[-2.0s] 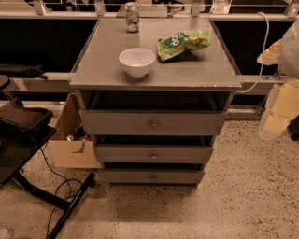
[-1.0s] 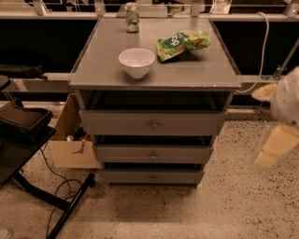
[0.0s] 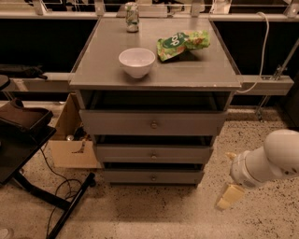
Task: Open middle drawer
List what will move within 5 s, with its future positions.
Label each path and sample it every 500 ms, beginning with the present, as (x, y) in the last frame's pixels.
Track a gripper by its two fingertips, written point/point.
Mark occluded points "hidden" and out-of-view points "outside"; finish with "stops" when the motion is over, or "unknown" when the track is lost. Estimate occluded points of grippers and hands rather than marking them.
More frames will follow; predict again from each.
gray wooden drawer with knob: (154, 149) (154, 149) (154, 149) (154, 149) (154, 149) (154, 149) (154, 149) (154, 151) (153, 155) (154, 159) (154, 159)
robot gripper: (218, 208)/(227, 154) (215, 205)/(222, 153) (205, 197)/(207, 148) (196, 189)/(198, 146) (186, 182)/(188, 143) (179, 176)/(181, 141) (177, 174)/(178, 141) (180, 170)/(182, 151) (181, 167)/(183, 157) (183, 172)/(185, 162) (183, 172)/(185, 162)

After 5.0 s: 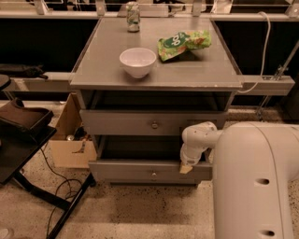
gray wooden drawer with knob: (154, 159) (154, 159) (154, 159) (154, 159) (153, 160) (153, 160) (153, 162) (153, 167) (153, 171) stops
robot gripper: (183, 172)/(185, 162) (183, 173)/(185, 163) (184, 173)/(185, 163) (185, 176)/(186, 160) (186, 186)/(187, 153) (186, 189)/(187, 156) (185, 191)/(187, 166) (187, 193)/(188, 177) (188, 197)/(190, 187) stops

